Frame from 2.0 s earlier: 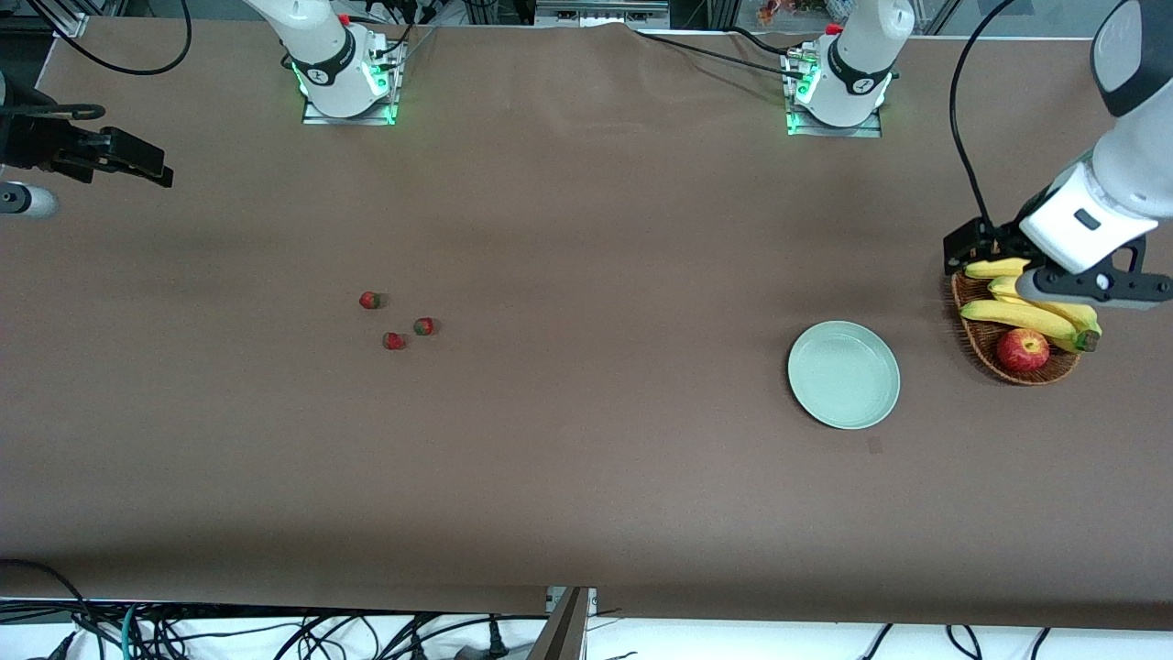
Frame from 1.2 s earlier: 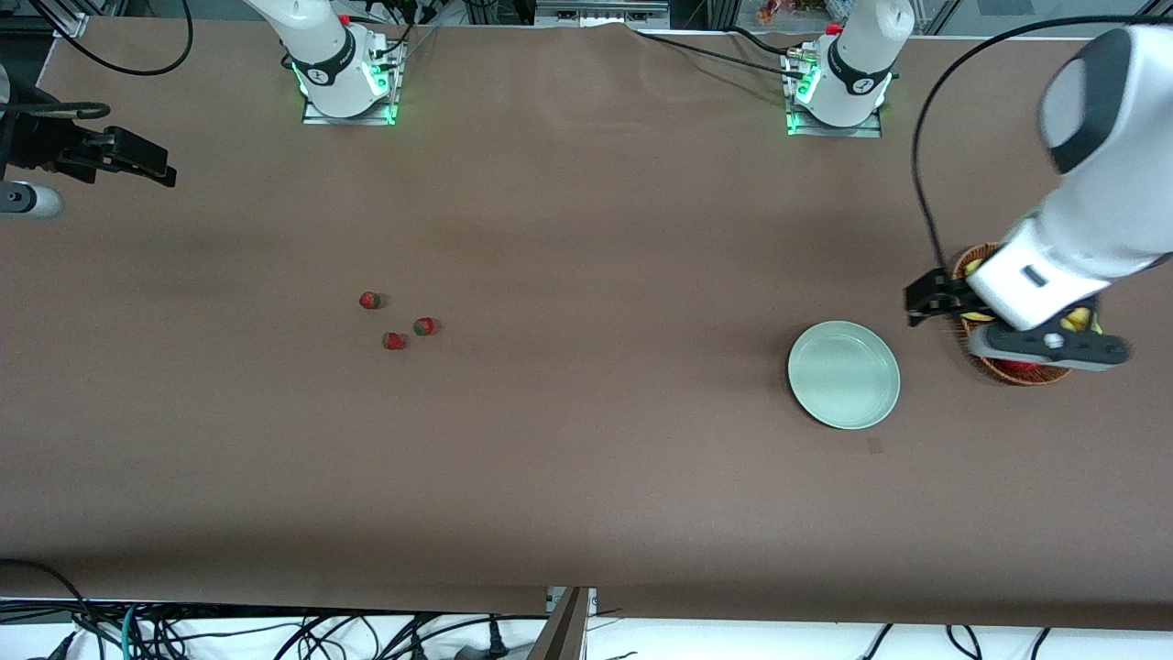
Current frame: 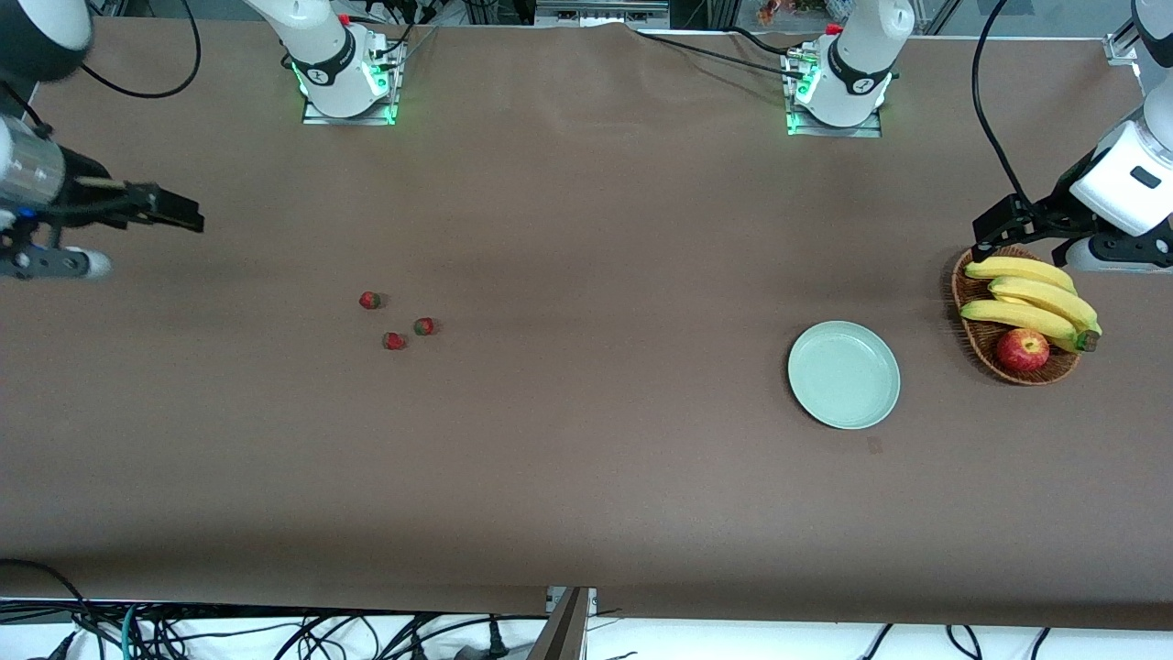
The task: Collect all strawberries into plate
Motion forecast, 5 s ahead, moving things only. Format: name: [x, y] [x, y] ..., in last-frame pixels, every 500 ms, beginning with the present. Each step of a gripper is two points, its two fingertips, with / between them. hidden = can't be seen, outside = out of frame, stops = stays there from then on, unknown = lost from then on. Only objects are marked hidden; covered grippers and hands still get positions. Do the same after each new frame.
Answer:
red strawberry: [368, 301] [368, 301] [368, 301] [368, 301] [368, 301] [368, 301] [368, 301] hidden hidden [623, 320] [647, 341]
robot's right gripper: [131, 223]/[200, 226] [240, 307]/[299, 305] [261, 319]/[316, 319] [328, 301]/[376, 304] [334, 299]/[380, 303] [342, 299]/[381, 302] [354, 299]/[374, 301] [374, 314]/[393, 314] [495, 320]/[515, 322] [631, 324]/[649, 330] [636, 340]/[665, 352]

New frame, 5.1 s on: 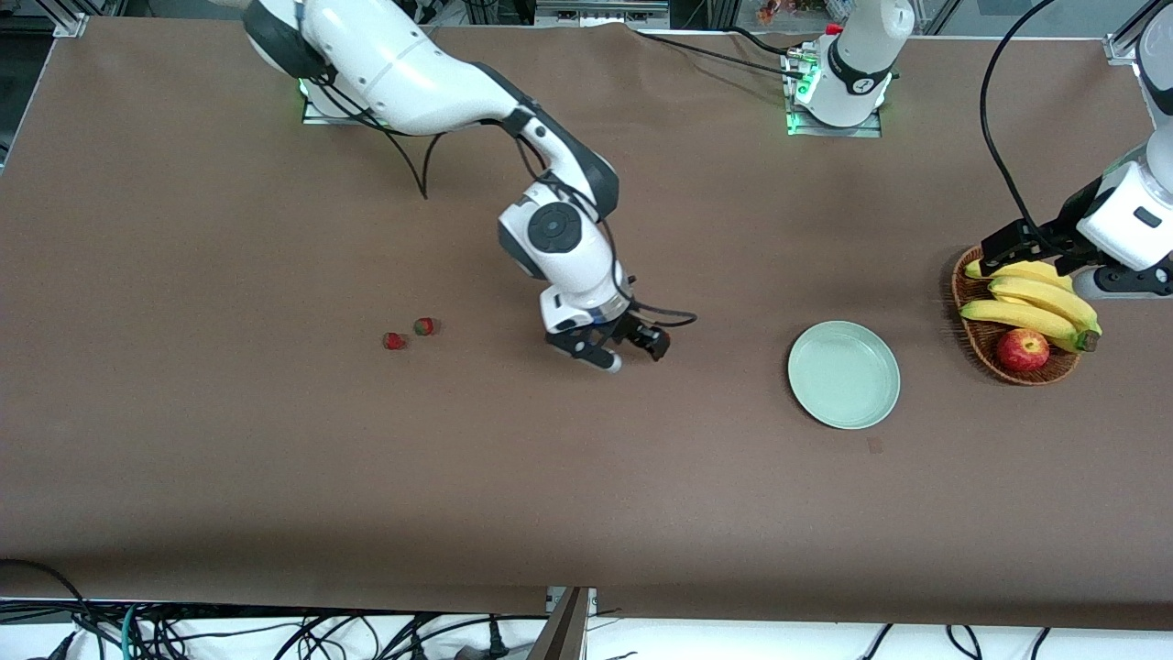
red strawberry: [651, 345] [651, 345] [651, 345] [651, 345] hidden hidden hidden hidden [845, 387] hidden [845, 387]
red strawberry: [423, 326] [423, 326] hidden hidden hidden hidden hidden hidden [684, 319] stops
robot's left gripper: [982, 270]/[1052, 269] [895, 292]/[954, 296] [753, 342]/[805, 346] [643, 345]/[689, 345] [632, 344]/[673, 345] [645, 347]/[662, 348] [751, 363]/[770, 364] [852, 381]/[870, 388] [832, 379]/[858, 393] [795, 361]/[841, 382] [709, 329]/[756, 337]
robot's right gripper: [619, 343]/[654, 358] [479, 353]/[530, 359] [404, 335]/[453, 333] [402, 328]/[448, 326] [412, 329]/[441, 327] [420, 330]/[436, 329] [478, 326]/[493, 327] [630, 317]/[644, 321] [675, 320]/[698, 326] [598, 344]/[643, 360] [462, 343]/[512, 342]

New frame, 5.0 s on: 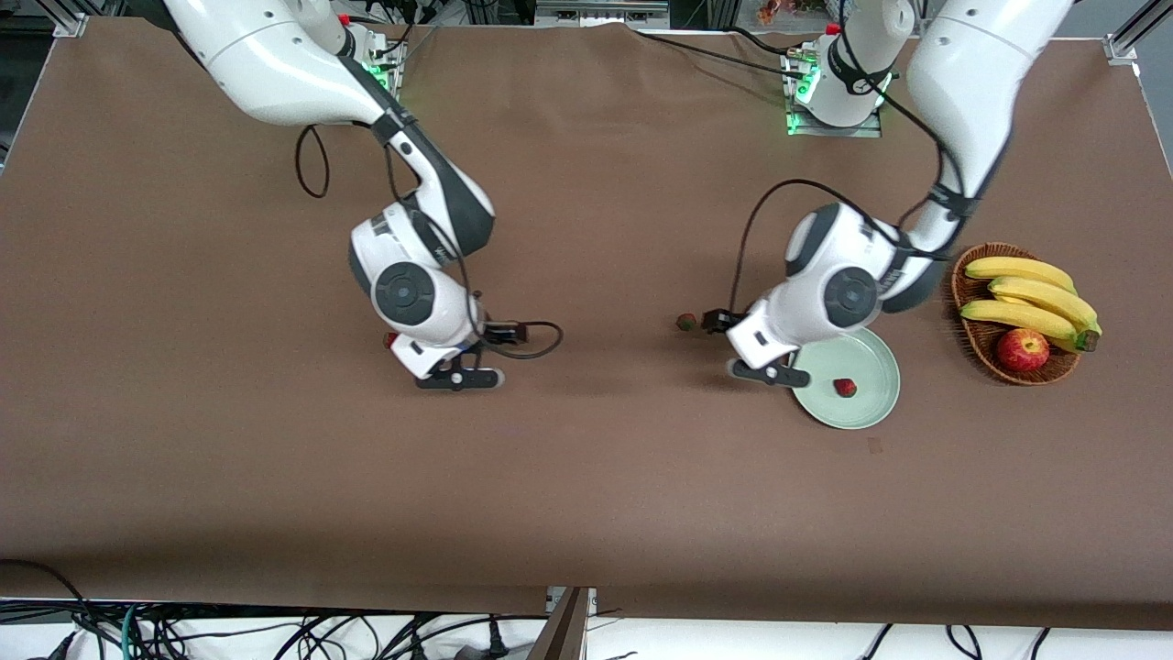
red strawberry: [686, 323] hidden hidden hidden hidden [857, 347] [858, 345] hidden hidden [858, 345] [858, 345]
red strawberry: [392, 341] [392, 341] [392, 341] [392, 341] [392, 341] [487, 335] [629, 326] [687, 334] [682, 360] [679, 381] [680, 387]
robot's left gripper: [709, 329]/[756, 337] [655, 312]/[699, 320] [672, 320]/[692, 325] [716, 328]/[733, 330] [825, 349]/[841, 353] [842, 360]/[857, 366] [839, 358]/[873, 373] [810, 347]/[858, 364] [740, 324]/[789, 335] [679, 345]/[725, 351] [664, 372]/[710, 377]
robot's right gripper: [462, 343]/[512, 342] [374, 341]/[422, 333] [368, 343]/[413, 335] [380, 344]/[404, 340] [384, 345]/[402, 341] [479, 340]/[497, 340] [637, 326]/[652, 330] [682, 331]/[702, 339] [555, 351]/[604, 367] [381, 336]/[440, 338] [177, 288]/[245, 281]

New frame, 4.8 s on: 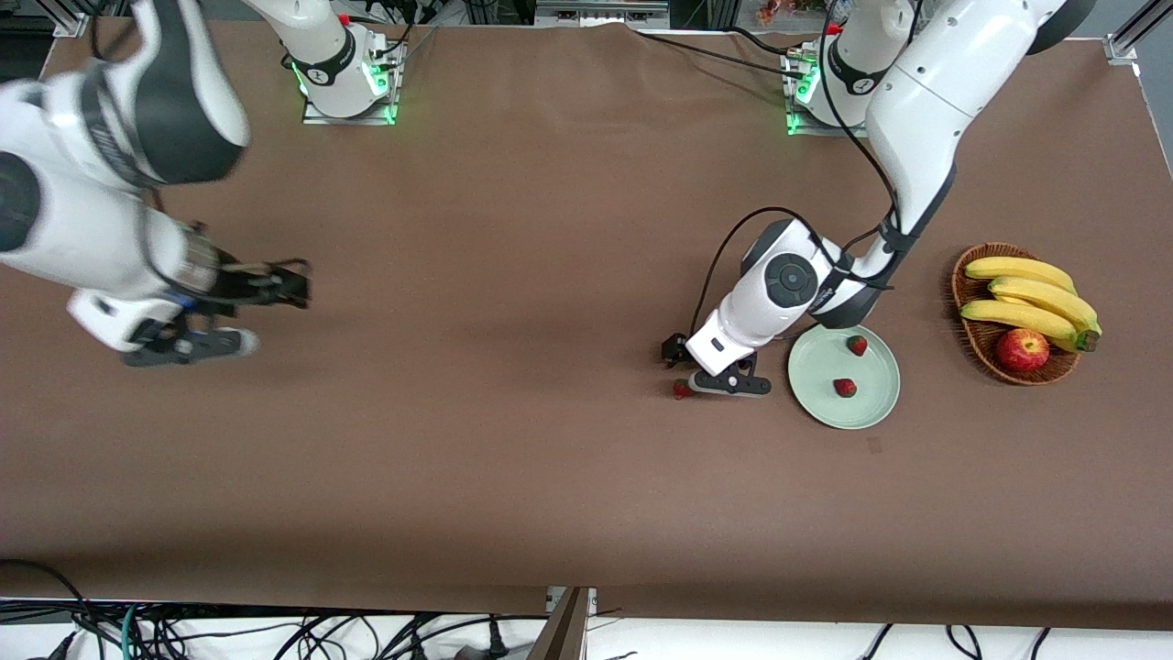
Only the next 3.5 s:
red strawberry: [680, 387] hidden hidden hidden hidden [865, 387] stops
robot's left gripper: [669, 364]/[715, 369] [663, 383]/[709, 390] [674, 391]/[692, 394] [715, 402]/[732, 404] [805, 406]/[824, 412] [869, 395]/[885, 406] [852, 390]/[887, 415] [889, 346]/[950, 373]
robot's right gripper: [230, 308]/[295, 300] [120, 231]/[192, 227] [55, 185]/[133, 186] [81, 184]/[158, 182] stops

